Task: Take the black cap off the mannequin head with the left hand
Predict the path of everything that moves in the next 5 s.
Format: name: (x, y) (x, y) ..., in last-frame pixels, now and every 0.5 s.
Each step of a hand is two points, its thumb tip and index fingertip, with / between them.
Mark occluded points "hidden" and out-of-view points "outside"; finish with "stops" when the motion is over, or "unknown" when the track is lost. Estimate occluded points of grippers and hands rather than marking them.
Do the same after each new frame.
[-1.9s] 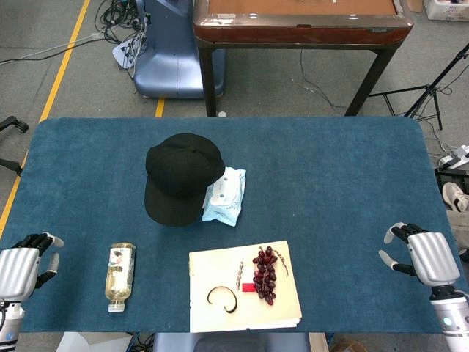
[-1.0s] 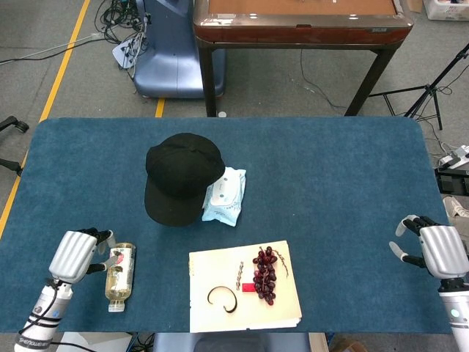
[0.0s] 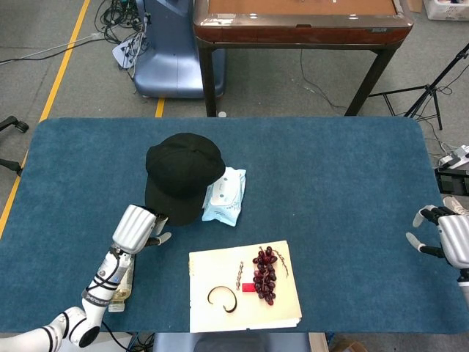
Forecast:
black baseball cap: (182, 178) (182, 178) (183, 178) (183, 177) (184, 177) (185, 178) (185, 177) (185, 172) (185, 166) (185, 159) (185, 150)
left robot hand: (170, 234)/(158, 233) (173, 230)/(161, 231) (174, 227)/(162, 226) (172, 225)/(170, 207) (171, 223)/(179, 197) (170, 220)/(180, 201) (172, 217)/(181, 201) (173, 206)/(181, 191) (176, 193)/(185, 181) (178, 178)/(186, 168) (181, 164)/(189, 155)
right robot hand: (407, 233)/(415, 226) (408, 235)/(416, 228) (408, 237)/(416, 230) (407, 238)/(414, 231) (406, 240)/(414, 233) (406, 241)/(413, 233) (403, 241)/(411, 234) (399, 242)/(407, 234) (396, 243)/(403, 236) (393, 245)/(400, 237) (391, 247)/(398, 239)

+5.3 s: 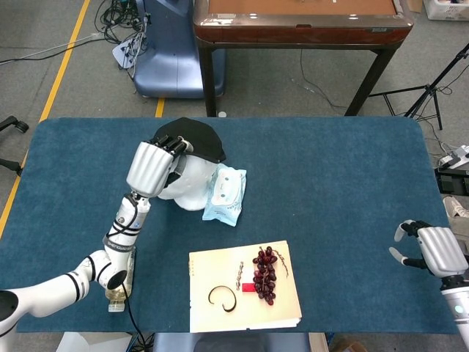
black baseball cap: (185, 146) (183, 140) (165, 128) (136, 127) (109, 146) (101, 181) (107, 206) (107, 223) stops
left robot hand: (184, 158)/(192, 150) (181, 149)/(189, 141) (164, 133)/(171, 125) (137, 132)/(143, 124) (109, 154)/(116, 147) (99, 192)/(106, 186) (105, 221)/(112, 213) (101, 265)/(114, 237) (99, 281)/(112, 243) (101, 266)/(107, 242) (102, 252)/(103, 241)
right robot hand: (390, 248)/(396, 241) (387, 249)/(394, 242) (385, 250)/(391, 242) (383, 250)/(390, 243) (380, 251)/(386, 243) (374, 252)/(380, 244) (371, 253)/(377, 246) (371, 254)/(377, 246) (373, 252)/(379, 244) (375, 248)/(381, 240) (377, 244)/(383, 236)

